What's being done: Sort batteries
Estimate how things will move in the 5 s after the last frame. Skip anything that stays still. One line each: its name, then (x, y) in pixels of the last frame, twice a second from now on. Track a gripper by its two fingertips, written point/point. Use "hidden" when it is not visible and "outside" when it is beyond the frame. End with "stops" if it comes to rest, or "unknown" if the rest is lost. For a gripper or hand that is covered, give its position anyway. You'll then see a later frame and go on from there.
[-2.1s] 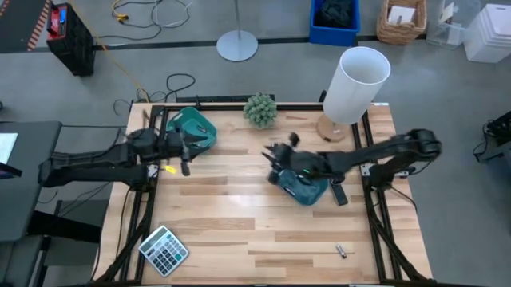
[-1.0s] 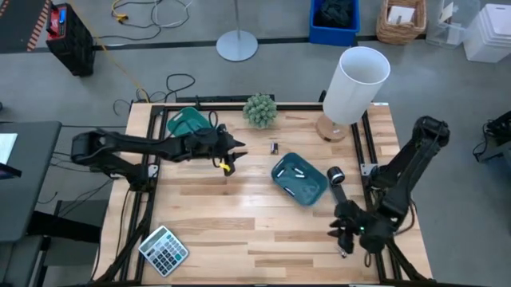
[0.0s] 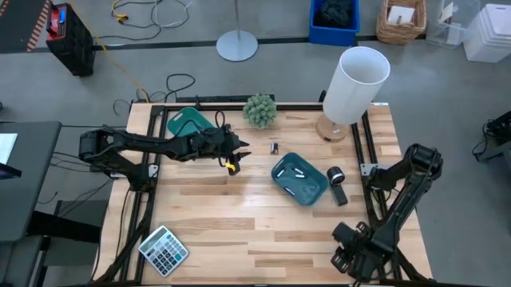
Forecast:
robot's left gripper: (250, 146)/(251, 153) (249, 146)/(251, 153) (249, 146)/(251, 153) (249, 146)/(251, 153) (249, 146)/(251, 153) (249, 146)/(251, 153) (249, 146)/(251, 153) (249, 146)/(251, 153) (250, 146)/(252, 153) (253, 138)/(255, 145) (265, 139)/(266, 146)
robot's right gripper: (338, 252)/(345, 244) (339, 254)/(346, 245) (340, 253)/(346, 246) (341, 250)/(343, 248) (342, 248)/(343, 246) (341, 248)/(342, 246) (340, 248)/(341, 246) (335, 243)/(336, 241) (310, 209)/(311, 207) (291, 172)/(292, 170) (297, 173)/(297, 170)

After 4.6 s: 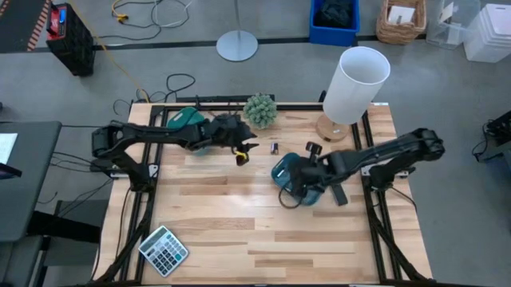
robot's left gripper: (257, 138)/(258, 145) (266, 139)/(266, 146) (269, 138)/(268, 149) (268, 141)/(264, 152) (269, 141)/(264, 149) (271, 137)/(270, 145) (269, 134)/(269, 142) (269, 131)/(266, 139) (266, 140)/(261, 147) (273, 142)/(268, 149) (274, 147)/(269, 154)
robot's right gripper: (292, 169)/(293, 167) (297, 174)/(298, 171) (293, 179)/(296, 169) (291, 180)/(295, 169) stops

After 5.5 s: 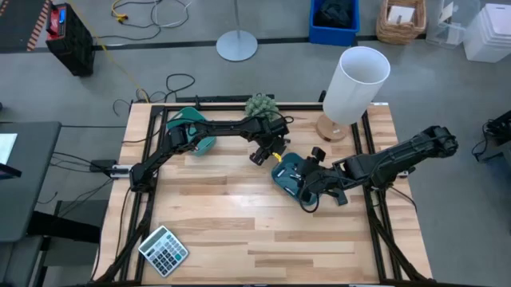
silver and black battery: hidden (252, 172) hidden hidden hidden hidden hidden hidden hidden (287, 185) (287, 185)
black and copper battery: (285, 141) (287, 130) (288, 120) (289, 112) stops
robot's left gripper: (275, 147)/(270, 154) (263, 154)/(259, 161) (259, 175)/(256, 183) (252, 189)/(250, 202) (250, 198)/(248, 213) (248, 204)/(247, 214) (247, 207)/(247, 209) (275, 195)/(275, 197) (286, 171)/(286, 173) (285, 164)/(285, 174) (265, 144)/(266, 151)
robot's right gripper: (290, 177)/(294, 165) (291, 177)/(295, 166) (292, 183)/(296, 171) (291, 184)/(295, 171) (290, 186)/(293, 174) (290, 186)/(293, 173) (289, 186)/(293, 174) (289, 182)/(292, 170) (287, 179)/(291, 167) (286, 173)/(291, 161) (283, 148)/(289, 138)

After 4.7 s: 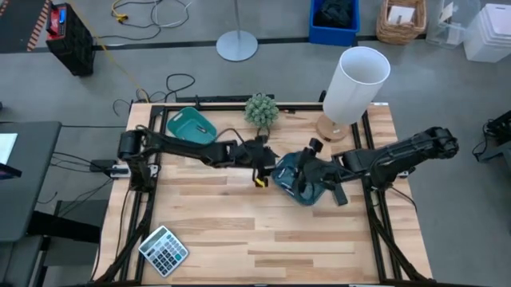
robot's left gripper: (280, 158)/(280, 167) (255, 140)/(256, 147) (246, 137)/(247, 144) stops
robot's right gripper: (286, 166)/(291, 154) (277, 137)/(283, 127) (272, 122)/(278, 113) (283, 117)/(288, 109) (282, 117)/(287, 109) (285, 115)/(291, 107) (285, 115)/(292, 107) (286, 120)/(292, 113) (283, 121)/(289, 113) (281, 116)/(286, 108) (282, 116)/(288, 108)

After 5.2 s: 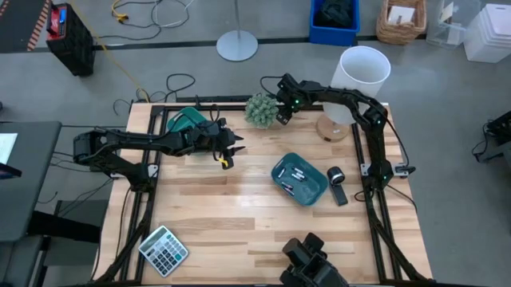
robot's right gripper: (282, 116)/(288, 108) (283, 120)/(289, 112) (282, 125)/(287, 116) (279, 121)/(284, 113) (282, 117)/(288, 109) (284, 125)/(289, 116) (282, 126)/(287, 117) (283, 120)/(287, 110) (288, 121)/(291, 111) (291, 125)/(293, 114) (291, 128)/(292, 118)

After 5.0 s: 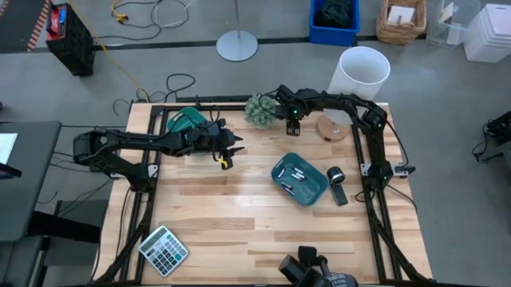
black and copper battery: hidden hidden hidden hidden hidden hidden hidden (241, 128) (222, 129) hidden hidden
robot's left gripper: (243, 140)/(244, 148) (243, 140)/(244, 148) (243, 140)/(244, 147) (243, 141)/(244, 148) (243, 140)/(244, 148) (243, 141)/(244, 148) (242, 140)/(244, 147) (228, 132)/(230, 140) (203, 126)/(206, 134) (196, 124)/(199, 132) (197, 125)/(199, 133)
robot's right gripper: (291, 128)/(292, 118) (291, 130)/(292, 125) (291, 130)/(291, 127) (289, 132)/(290, 130) (290, 132)/(290, 131) (282, 130)/(282, 128) (267, 138)/(267, 136) (246, 135)/(246, 133) (225, 135)/(225, 133) (198, 133)/(198, 131) (193, 134)/(196, 126)

